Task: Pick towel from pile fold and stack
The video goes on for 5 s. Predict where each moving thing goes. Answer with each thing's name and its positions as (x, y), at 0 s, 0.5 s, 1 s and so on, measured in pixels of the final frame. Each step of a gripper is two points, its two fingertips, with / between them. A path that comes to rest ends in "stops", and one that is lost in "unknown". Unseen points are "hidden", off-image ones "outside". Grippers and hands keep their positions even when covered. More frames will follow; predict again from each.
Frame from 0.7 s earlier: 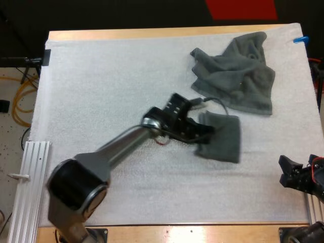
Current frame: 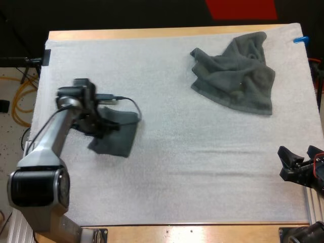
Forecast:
folded dark gray towel: (113, 132) (102, 133) (97, 134) stops
robot's left gripper: (104, 130)/(105, 130) (57, 140)/(82, 134) (33, 115)/(70, 106) (47, 106)/(89, 103) (103, 111)/(139, 118) (104, 123)/(139, 127) (55, 119)/(96, 117) (27, 141)/(75, 136) (10, 179)/(62, 171) (6, 215)/(59, 208) (27, 191)/(75, 189)
robot's right gripper: (279, 152)/(310, 145) (279, 152)/(310, 145) (270, 157)/(298, 148) (263, 164)/(288, 152) (262, 164)/(287, 152) (262, 164)/(287, 152) (269, 152)/(297, 141) (278, 142)/(308, 134) (305, 162)/outside (314, 206)/outside (320, 186)/outside

